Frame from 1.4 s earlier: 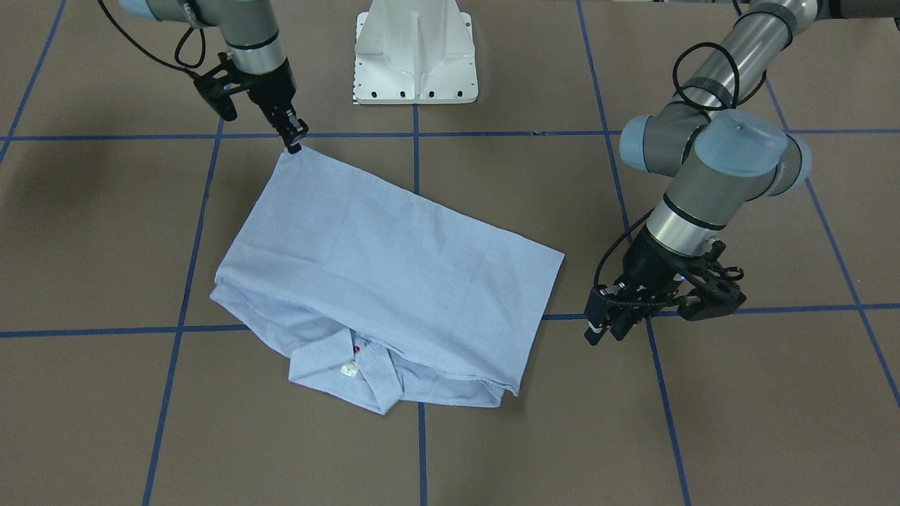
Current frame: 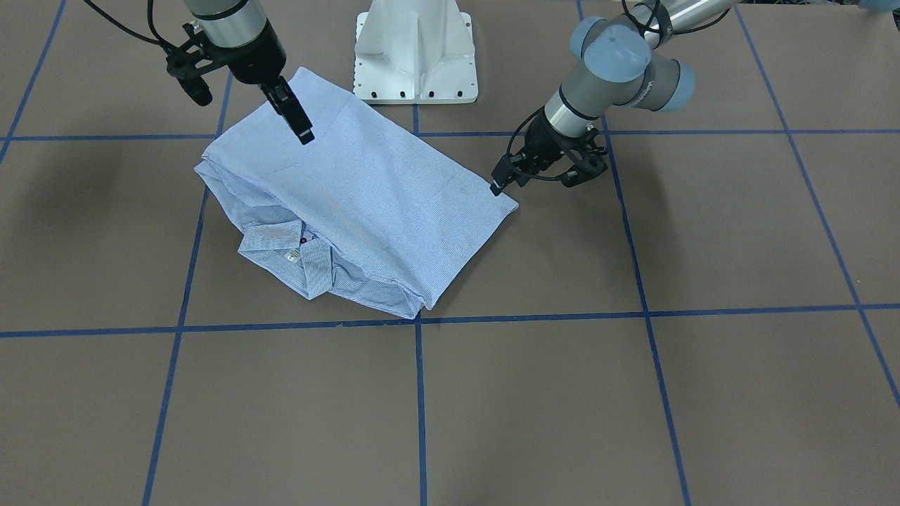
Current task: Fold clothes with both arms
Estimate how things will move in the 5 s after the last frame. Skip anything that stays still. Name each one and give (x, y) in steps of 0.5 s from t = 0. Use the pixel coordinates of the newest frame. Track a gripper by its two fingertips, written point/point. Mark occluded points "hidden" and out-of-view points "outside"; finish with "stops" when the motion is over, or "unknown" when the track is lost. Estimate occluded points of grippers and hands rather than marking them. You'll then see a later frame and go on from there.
light blue striped shirt: (354, 198) (354, 198) (354, 198) (364, 205) (378, 216) (394, 239) (410, 262) (425, 284) stops
robot's left gripper: (518, 185)/(492, 193) (508, 191)/(487, 198) (501, 195)/(484, 201) (500, 205)/(499, 205) (520, 242)/(519, 242) (533, 357)/(532, 358) (548, 379)/(523, 384) (582, 312)/(540, 316) (586, 303)/(544, 308) stops
robot's right gripper: (309, 141)/(285, 110) (306, 159)/(283, 126) (305, 162)/(282, 129) (304, 165)/(281, 132) (305, 164)/(282, 131) (303, 166)/(280, 133) (315, 176)/(291, 146) (362, 161)/(334, 139) (373, 159)/(352, 138) (368, 160)/(348, 138) (365, 163)/(345, 142)

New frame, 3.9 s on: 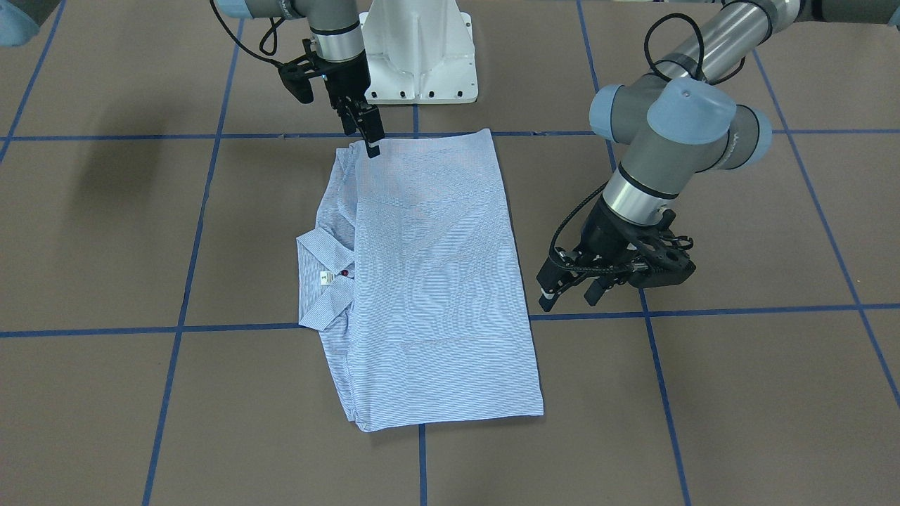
light blue striped shirt: (425, 284) (425, 284) (425, 284) (425, 284) (425, 284) (425, 284) (425, 284) (422, 278) (415, 262) stops
robot's left gripper: (586, 304)/(544, 308) (585, 303)/(542, 307) (583, 301)/(541, 307) (583, 299)/(542, 304) (581, 297)/(540, 302) (581, 291)/(540, 297) (581, 290)/(539, 296) (560, 261)/(520, 267) (520, 171)/(485, 177) (494, 131)/(467, 142) (487, 120)/(462, 131)
robot's right gripper: (374, 157)/(352, 137) (369, 160)/(349, 139) (365, 162)/(345, 140) (362, 166)/(346, 148) (361, 166)/(347, 150) (357, 159)/(351, 152) (353, 155)/(353, 155) (350, 142)/(350, 141) (348, 120)/(348, 120) stops

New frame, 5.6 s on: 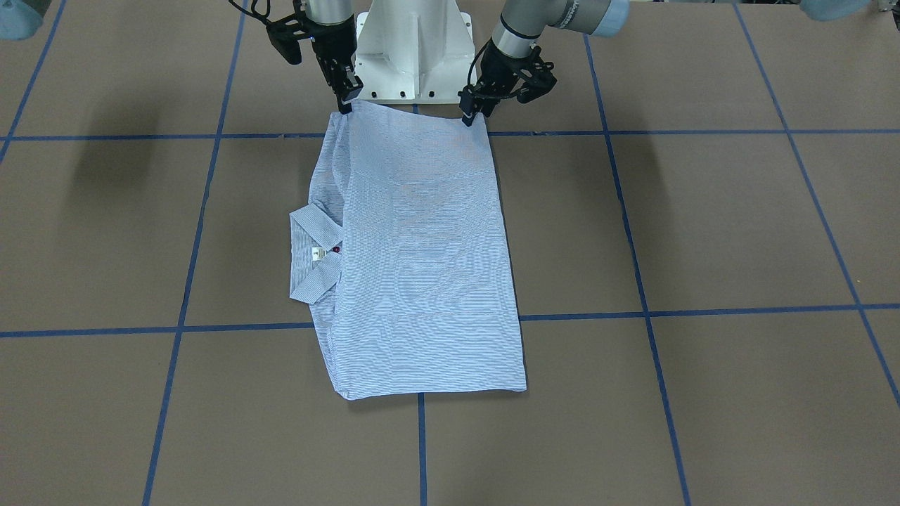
light blue striped shirt: (413, 256) (413, 256) (415, 234) (417, 226) (420, 248) (423, 269) (427, 284) (430, 293) (433, 301) stops
robot's left gripper: (483, 117)/(465, 125) (472, 120)/(472, 120) (466, 82)/(465, 82) (471, 71)/(470, 71) (492, 140)/(491, 140) (518, 214)/(518, 214) (525, 292)/(524, 292) (532, 334)/(532, 334) (553, 349)/(536, 358) (608, 346)/(566, 356) (733, 305)/(680, 294)
robot's right gripper: (346, 114)/(346, 114) (346, 114)/(346, 114) (340, 102)/(340, 102) (329, 100)/(329, 99) (326, 141)/(326, 140) (334, 218)/(334, 217) (349, 303)/(349, 302) (355, 344)/(354, 343) (353, 386)/(332, 354) (286, 406)/(252, 363) (124, 378)/(74, 349)

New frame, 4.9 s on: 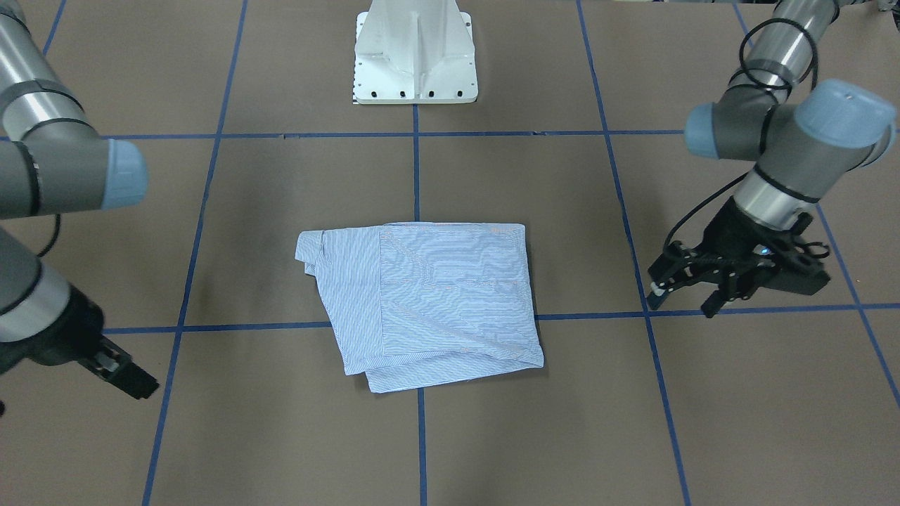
robot's left gripper: (706, 314)/(655, 306) (896, 265)/(827, 245) outside/(898, 208) outside outside outside outside outside stops
robot's right gripper: (151, 389)/(105, 356) (5, 301)/outside outside outside outside outside outside outside outside outside outside

